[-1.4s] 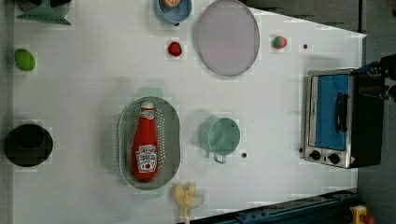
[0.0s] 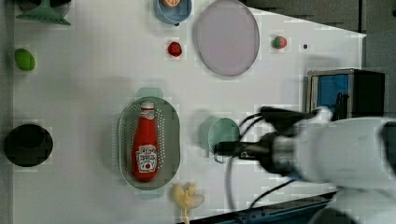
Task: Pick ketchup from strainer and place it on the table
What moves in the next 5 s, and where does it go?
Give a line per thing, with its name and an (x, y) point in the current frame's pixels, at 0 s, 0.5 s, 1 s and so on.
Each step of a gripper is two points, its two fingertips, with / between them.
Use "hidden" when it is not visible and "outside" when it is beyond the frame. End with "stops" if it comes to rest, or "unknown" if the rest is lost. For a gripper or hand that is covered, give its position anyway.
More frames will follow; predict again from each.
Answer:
red ketchup bottle: (145, 144) (145, 144) (145, 144) (147, 144) (150, 144) (166, 137) (205, 119) (247, 108) (295, 104) (288, 106) (264, 110)
robot gripper: (217, 149)/(245, 150) (172, 146)/(200, 149) (145, 147)/(172, 149) (140, 150)/(165, 151) (139, 152)/(165, 153) (153, 147)/(178, 148) (192, 129)/(217, 132) (235, 116)/(259, 121) (285, 107)/(305, 116) (279, 109)/(297, 118) (256, 113)/(274, 121)

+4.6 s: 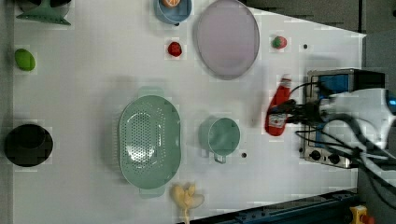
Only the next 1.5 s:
red ketchup bottle: (278, 108) (259, 111) (256, 110) (256, 110)
robot gripper: (270, 111)/(287, 119) (252, 114)/(270, 121) (281, 105)/(300, 118) (312, 95)/(333, 112)

